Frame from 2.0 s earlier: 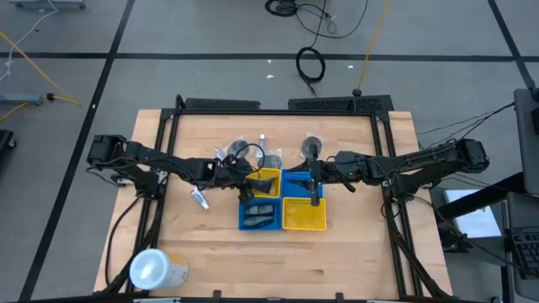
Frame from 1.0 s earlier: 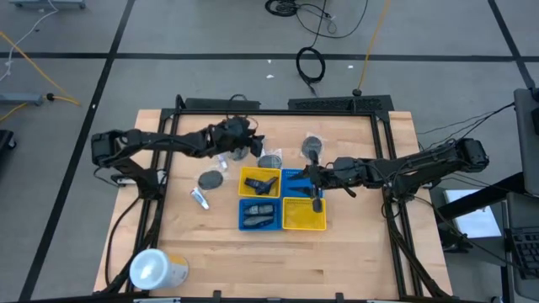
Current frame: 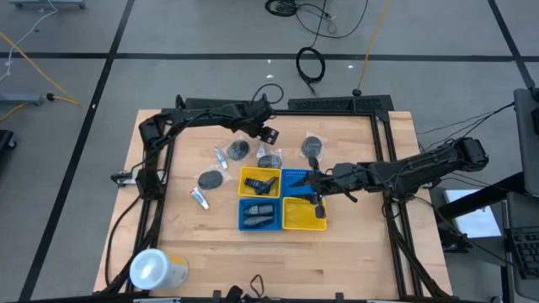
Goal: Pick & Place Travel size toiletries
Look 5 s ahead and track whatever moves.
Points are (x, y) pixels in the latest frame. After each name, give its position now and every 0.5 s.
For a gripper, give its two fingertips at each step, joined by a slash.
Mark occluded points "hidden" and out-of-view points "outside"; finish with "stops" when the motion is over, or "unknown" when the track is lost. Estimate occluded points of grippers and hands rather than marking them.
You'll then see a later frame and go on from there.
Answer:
small white toiletry tube: (261, 146) (261, 146) (261, 146) (260, 146) (259, 146) (258, 146) hidden hidden (286, 169) (286, 187) (288, 198)
robot's left gripper: (259, 132)/(267, 136) (258, 135)/(266, 138) (258, 134)/(266, 137) (259, 135)/(267, 138) (261, 137)/(266, 138) (262, 137)/(264, 137) (272, 128)/(274, 129) (288, 141)/(289, 143) (296, 166)/(297, 168) (299, 190)/(298, 193) (300, 204)/(299, 207)
robot's right gripper: (290, 195)/(290, 187) (291, 195)/(290, 188) (290, 194)/(289, 187) (290, 194)/(289, 187) (290, 194)/(289, 187) (290, 194)/(289, 187) (289, 191)/(289, 184) (288, 184)/(288, 177) (287, 182)/(287, 174) (287, 187)/(286, 179) (291, 199)/(288, 191)

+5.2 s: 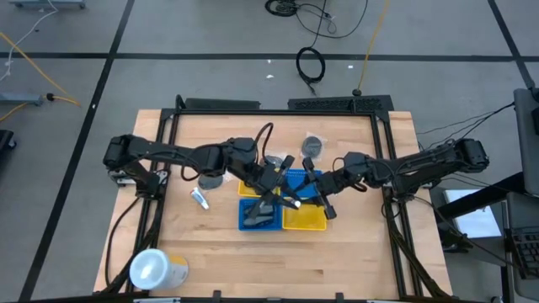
small white toiletry tube: (290, 200) (290, 200) (290, 200) (290, 201) (294, 199) (298, 197) (302, 201) (305, 205) (306, 213) (306, 222) (306, 224)
robot's left gripper: (300, 205)/(299, 208) (301, 204)/(300, 206) (301, 204)/(299, 207) (301, 204)/(298, 209) (298, 195)/(292, 205) (281, 170)/(279, 181) (260, 157)/(263, 168) (246, 159)/(250, 168) (244, 163)/(247, 173) (231, 170)/(234, 181) (213, 190)/(213, 200)
robot's right gripper: (293, 202)/(289, 194) (293, 203)/(290, 195) (290, 202)/(288, 197) (289, 200)/(289, 200) (289, 200)/(289, 200) (305, 197)/(305, 197) (318, 207)/(318, 207) (320, 209)/(320, 209) (320, 210)/(320, 210) (316, 213)/(316, 209) (314, 214)/(313, 209)

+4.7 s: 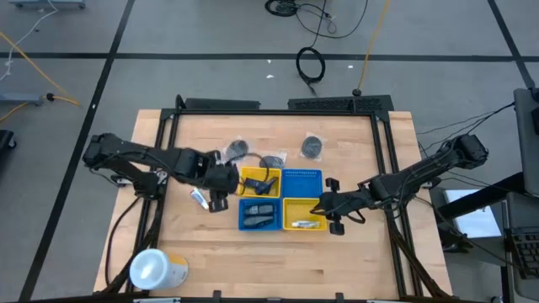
white toothpaste tube with red mark: (200, 199) hidden hidden hidden hidden hidden hidden hidden hidden hidden (222, 193)
robot's left gripper: (225, 179)/(227, 189) (207, 193)/(207, 203) (206, 200)/(205, 210) (206, 202)/(203, 211) (207, 202)/(204, 211) (208, 204)/(213, 211) (188, 205)/(198, 207) (190, 205)/(199, 206) (191, 206)/(200, 206) (193, 206)/(195, 207) (203, 194)/(205, 195)

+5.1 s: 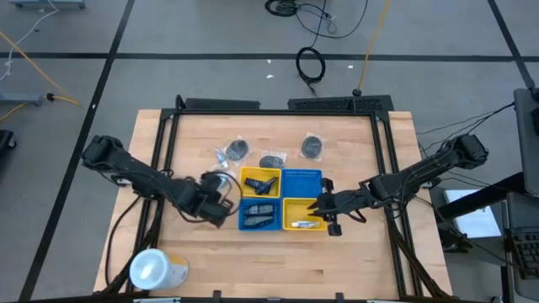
white toothpaste tube with red mark: (222, 193) (269, 210) (275, 220) (280, 219) (282, 215) (283, 213) (284, 210) (285, 208) (294, 208) (300, 209) (304, 210)
robot's left gripper: (215, 191)/(217, 192) (264, 216)/(264, 218) (270, 223)/(270, 225) (274, 223)/(274, 225) (276, 218)/(275, 221) (279, 214)/(278, 216) (279, 213)/(278, 216) (279, 209)/(277, 218) (274, 194)/(274, 203) (273, 187)/(273, 197) (272, 187)/(273, 196)
robot's right gripper: (309, 215)/(308, 210) (302, 215)/(301, 210) (296, 213)/(295, 207) (296, 214)/(294, 205) (296, 214)/(294, 203) (296, 212)/(295, 204) (295, 207)/(295, 207) (296, 202)/(296, 202) (305, 202)/(305, 202) stops

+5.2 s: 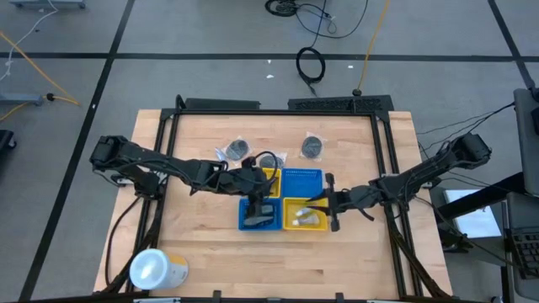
plastic-wrapped dark round soap: hidden (216, 178) (216, 178) (216, 178) (215, 179) (212, 182) (211, 183) (210, 184) (209, 185) stops
robot's left gripper: (272, 183)/(273, 192) (253, 158)/(257, 166) (219, 140)/(227, 143) (215, 145)/(223, 147) (209, 146)/(217, 148) (212, 155)/(219, 156) (213, 152)/(220, 152) (215, 154)/(223, 155) (215, 159)/(222, 160) (221, 157)/(221, 158) (225, 149)/(225, 149)

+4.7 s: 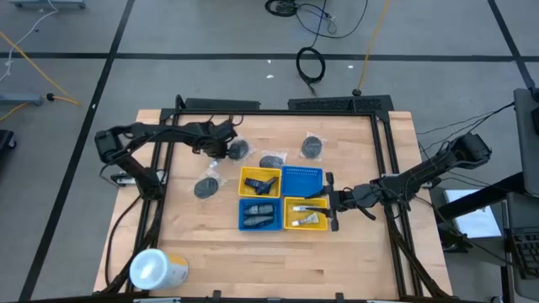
small white and blue tube: (217, 158) (225, 158) (254, 167) (268, 184) (284, 187) (297, 190) (302, 191) (299, 192) (302, 197) (308, 204) (315, 211)
robot's left gripper: (222, 154)/(222, 154) (233, 148)/(233, 148) (261, 160)/(261, 160) (277, 181)/(277, 181) (291, 188)/(291, 188) (308, 188)/(308, 188) (308, 190)/(308, 190) (306, 189)/(307, 190) (280, 183)/(280, 185) (275, 186)/(276, 187) (276, 186)/(276, 187)
robot's right gripper: (306, 208)/(305, 199) (305, 208)/(305, 199) (305, 207)/(304, 198) (304, 203)/(304, 195) (303, 201)/(303, 193) (302, 192)/(303, 184) (303, 190)/(303, 189) (303, 192)/(303, 192) (310, 203)/(310, 203) (316, 210)/(316, 210) (314, 214)/(314, 210)

